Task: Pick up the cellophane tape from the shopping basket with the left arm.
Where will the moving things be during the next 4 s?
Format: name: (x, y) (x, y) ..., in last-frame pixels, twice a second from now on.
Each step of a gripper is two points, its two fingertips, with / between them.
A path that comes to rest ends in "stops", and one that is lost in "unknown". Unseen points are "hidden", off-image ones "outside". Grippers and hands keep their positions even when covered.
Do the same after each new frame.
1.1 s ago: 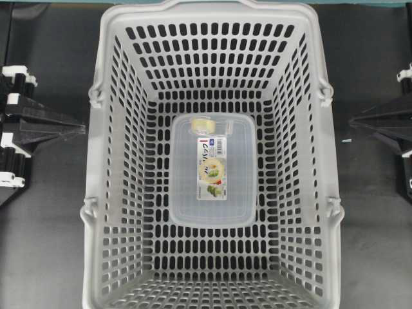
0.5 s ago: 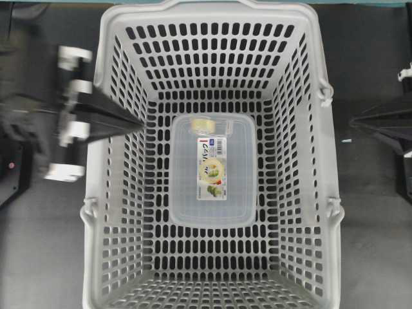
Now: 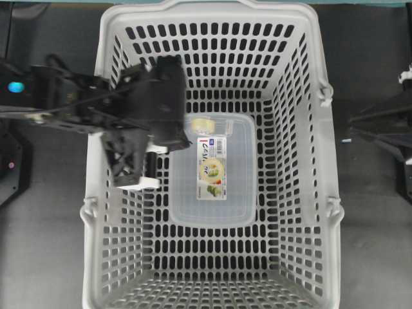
cellophane tape in clear dispenser: (211, 127) hidden hidden hidden hidden hidden (223, 159) (224, 136) (223, 140)
left gripper: (191, 140)/(191, 145) (205, 121)/(203, 160) (212, 125)/(211, 165) (214, 137)/(213, 169) (216, 143)/(216, 169) (219, 149)/(218, 170) (222, 148)/(221, 165) (223, 126)/(222, 143) (221, 129)/(221, 147)
right gripper: (349, 118)/(350, 128) (350, 102)/(355, 145) (350, 102)/(355, 145) (351, 101)/(355, 145) (351, 101)/(356, 145) (351, 101)/(356, 144) (352, 100)/(357, 144) (355, 99)/(360, 143) (355, 99)/(360, 143)

